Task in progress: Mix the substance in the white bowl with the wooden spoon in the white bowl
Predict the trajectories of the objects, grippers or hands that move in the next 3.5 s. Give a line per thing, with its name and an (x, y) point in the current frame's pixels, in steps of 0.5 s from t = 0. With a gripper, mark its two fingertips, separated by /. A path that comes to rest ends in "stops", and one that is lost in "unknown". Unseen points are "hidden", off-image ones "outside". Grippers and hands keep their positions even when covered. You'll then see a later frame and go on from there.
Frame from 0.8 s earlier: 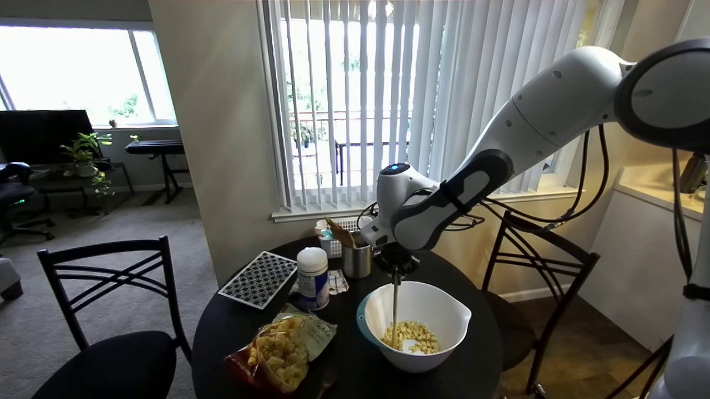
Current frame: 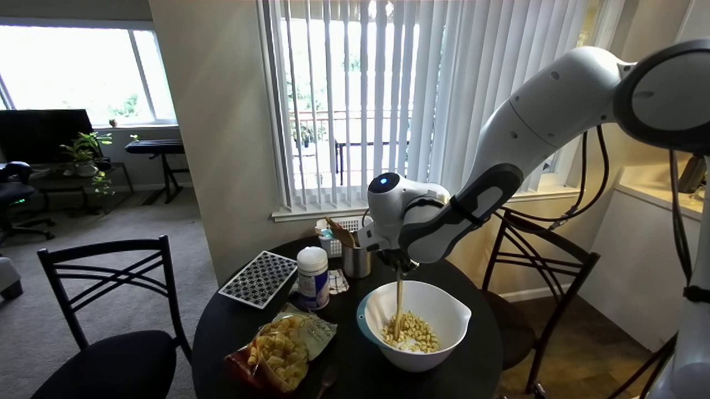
wooden spoon: (398, 309) (418, 316) (415, 322) (402, 325) (395, 328) stops
white mixing bowl: (414, 325) (414, 325) (414, 325) (420, 333) (423, 339) stops
gripper: (400, 275)/(403, 276) (411, 280)/(415, 281) (406, 288)/(410, 288) (392, 289)/(396, 289) (393, 286)/(397, 287) (394, 285)/(398, 285) (396, 284)/(401, 285) (397, 293)/(417, 295)

